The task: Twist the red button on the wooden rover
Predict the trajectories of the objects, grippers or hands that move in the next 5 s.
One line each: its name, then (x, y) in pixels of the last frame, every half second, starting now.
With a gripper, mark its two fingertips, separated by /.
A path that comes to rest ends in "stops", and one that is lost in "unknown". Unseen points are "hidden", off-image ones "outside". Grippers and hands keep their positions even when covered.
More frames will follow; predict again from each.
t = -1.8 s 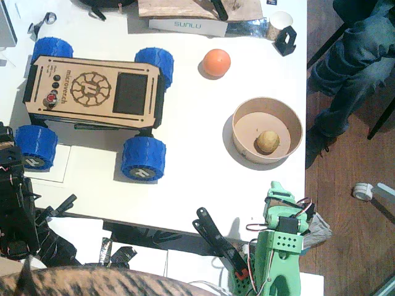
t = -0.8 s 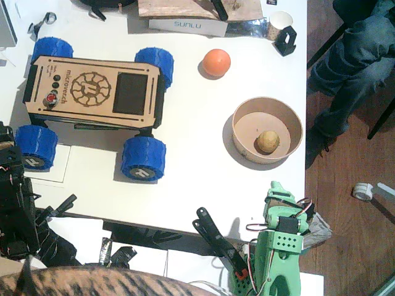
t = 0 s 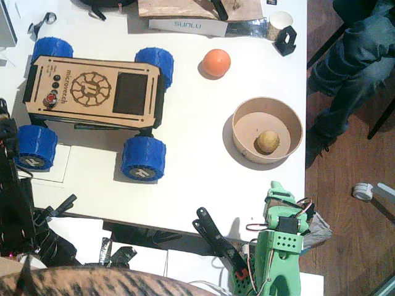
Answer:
left gripper: (4, 100)/(1, 99) (18, 98)/(15, 99) (33, 97)/(30, 99) (44, 95)/(40, 99) (49, 94)/(44, 101) (50, 93)/(46, 102) (47, 94)/(43, 103) (46, 93)/(42, 104) (49, 92)/(45, 104) (51, 92)/(47, 104) (53, 92)/(50, 104)

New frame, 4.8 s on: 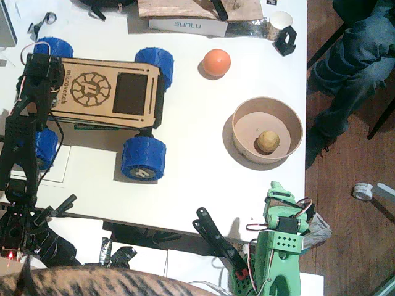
wooden rover with blue wheels: (94, 102) (94, 102) (94, 102) (94, 102) (94, 102) (95, 102) (97, 102) (100, 104) (103, 105) stops
left gripper: (52, 92)/(48, 104) (56, 93)/(52, 104) (56, 93)/(52, 104) (56, 93)/(52, 104) (56, 94)/(51, 104) (59, 96)/(51, 102) (60, 97)/(52, 102) (64, 98)/(56, 103) (68, 99)/(59, 104) stops

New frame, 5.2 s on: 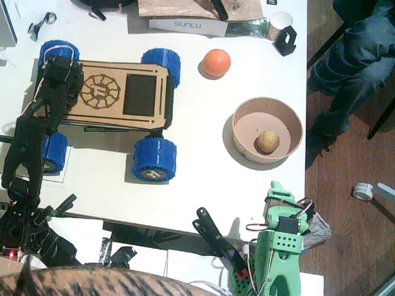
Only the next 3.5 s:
left gripper: (68, 99)/(60, 104) (89, 99)/(86, 82) (88, 91)/(90, 47) (34, 96)/(34, 79) (2, 120)/(0, 118) (3, 160)/(0, 159) (3, 165)/(0, 163) (4, 147)/(1, 146)

